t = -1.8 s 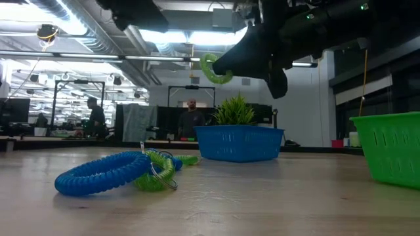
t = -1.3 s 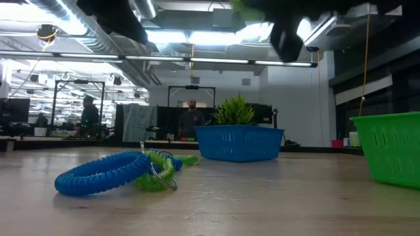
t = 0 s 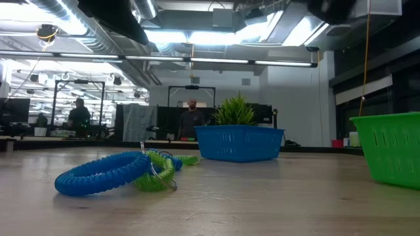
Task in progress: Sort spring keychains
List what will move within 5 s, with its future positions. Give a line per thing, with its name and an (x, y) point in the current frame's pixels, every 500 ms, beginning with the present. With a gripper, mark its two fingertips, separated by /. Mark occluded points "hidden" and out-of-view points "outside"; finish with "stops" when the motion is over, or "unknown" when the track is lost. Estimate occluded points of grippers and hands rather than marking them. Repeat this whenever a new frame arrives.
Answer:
robot's left gripper: (147, 42)/(146, 42) (147, 42)/(147, 42) (150, 47)/(150, 46) (150, 47)/(150, 46) (150, 47)/(150, 46) (150, 50)/(150, 49) (145, 90)/(145, 90) (156, 133)/(156, 133) (156, 141)/(158, 140) (151, 163)/(153, 166) (153, 160)/(153, 161)
robot's right gripper: outside (416, 11)/(414, 19) outside outside (396, 69)/(396, 86) (289, 25)/(290, 39) (266, 63)/(270, 74) (262, 62)/(266, 73) stops

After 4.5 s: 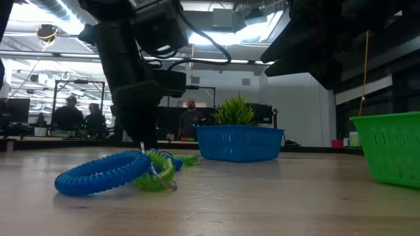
blue spring keychain: hidden hidden hidden (192, 66) (200, 56) (207, 50) (209, 55) (211, 62) (211, 68) (224, 81) (234, 87)
robot's left gripper: (151, 163)/(153, 166) (153, 160)/(153, 161) (164, 117)/(164, 117) (190, 61)/(190, 61) (198, 49)/(198, 49) (204, 42)/(205, 42) (205, 43)/(205, 42) (202, 48)/(203, 47) (185, 72)/(188, 68) (161, 79)/(160, 69) (151, 77)/(149, 66)
robot's right gripper: (262, 62)/(266, 74) (262, 62)/(266, 74) (253, 56)/(258, 68) (217, 39)/(222, 52) (209, 50)/(214, 62) (208, 50)/(213, 62) (208, 53)/(211, 59) (211, 63)/(212, 66) (212, 72)/(213, 74) (225, 87)/(227, 89) (237, 92)/(240, 93)

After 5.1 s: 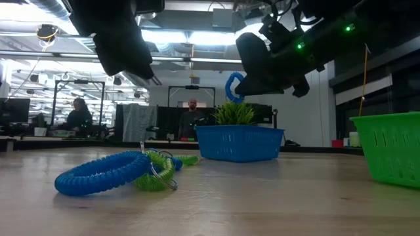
blue spring keychain: (146, 157) (146, 157) (146, 157) (146, 157) (146, 157) (145, 157) (139, 156) (120, 146) (136, 99) (155, 49) (174, 37)
robot's left gripper: (152, 78)/(150, 68) (153, 79)/(153, 70) (152, 81)/(151, 72) (137, 97)/(135, 92) (137, 122)/(134, 122) (136, 158)/(133, 162) (133, 166)/(132, 167) (120, 150)/(120, 151) (136, 108)/(136, 109) (154, 46)/(154, 46) (167, 32)/(168, 32)
robot's right gripper: (237, 92)/(239, 93) (230, 102)/(236, 105) (223, 99)/(231, 106) (208, 63)/(213, 78) (210, 56)/(215, 73) (210, 53)/(215, 70) (211, 53)/(215, 71) (211, 53)/(215, 71) (210, 52)/(215, 70) (205, 31)/(209, 52) (204, 24)/(207, 45)

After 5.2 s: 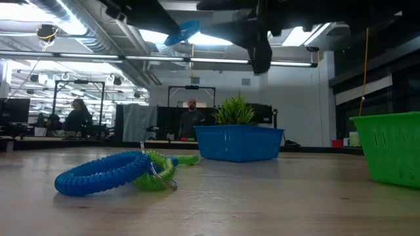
blue spring keychain: (182, 33) (185, 32) (189, 31) (195, 43) (201, 55) (207, 67) (223, 83) (234, 89) hidden hidden hidden
robot's left gripper: (179, 33)/(179, 33) (181, 31)/(181, 31) (185, 26)/(186, 25) (184, 27)/(186, 26) (185, 34)/(191, 28) (184, 38)/(189, 29) (176, 48)/(177, 30) (154, 65)/(148, 45) (153, 66)/(148, 46) (148, 78)/(144, 66) (150, 132)/(149, 134)
robot's right gripper: (197, 9)/(201, 30) (196, 16)/(202, 34) (199, 31)/(202, 40) (200, 35)/(201, 37) (202, 44)/(203, 45) (212, 66)/(213, 67) (228, 80)/(229, 80) (238, 89)/(240, 89) (228, 103)/(236, 104) (205, 81)/(213, 93) (209, 31)/(212, 54)

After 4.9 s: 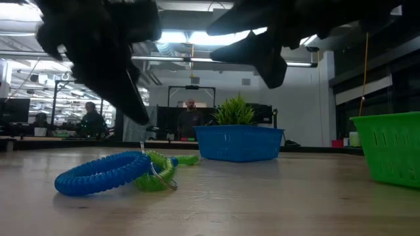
blue spring keychain: (156, 163) (157, 163) (158, 163) (139, 159) (133, 88) (123, 46) (122, 63) (143, 62) (154, 56) (163, 55) (173, 53)
robot's left gripper: (148, 121)/(146, 121) (156, 157)/(159, 158) (157, 162)/(160, 164) (147, 153)/(147, 153) (135, 84)/(136, 84) (123, 41)/(123, 41) (116, 65)/(117, 65) (143, 58)/(143, 58) (152, 54)/(152, 53) (160, 49)/(161, 48) (175, 45)/(175, 46)
robot's right gripper: (207, 35)/(210, 57) (213, 31)/(217, 54) (214, 32)/(217, 54) (214, 33)/(217, 54) (214, 34)/(217, 55) (213, 37)/(217, 58) (212, 41)/(218, 59) (210, 43)/(217, 61) (206, 31)/(212, 50) (202, 31)/(209, 49) (200, 29)/(207, 46)

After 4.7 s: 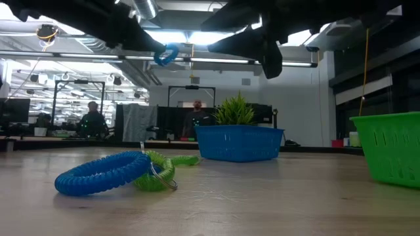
blue spring keychain: (166, 54) (178, 52) (186, 50) (189, 48) (192, 46) (193, 48) (193, 54) (193, 57) (194, 58) (196, 63) (200, 69)
robot's left gripper: (164, 48)/(164, 48) (181, 44)/(181, 44) (184, 40)/(185, 40) (187, 39)/(187, 39) (189, 38)/(190, 38) (190, 38)/(190, 38) (189, 38)/(191, 38) (177, 29)/(182, 24) (144, 52)/(142, 43) (153, 77)/(151, 72) (130, 59)/(127, 54)
robot's right gripper: (201, 30)/(208, 48) (200, 33)/(208, 49) (199, 44)/(207, 58) (195, 35)/(202, 49) (195, 39)/(203, 52) (197, 42)/(201, 50) (196, 44)/(197, 45) (198, 55)/(199, 56) (198, 55)/(199, 56) (203, 64)/(203, 65) (203, 65)/(204, 66)

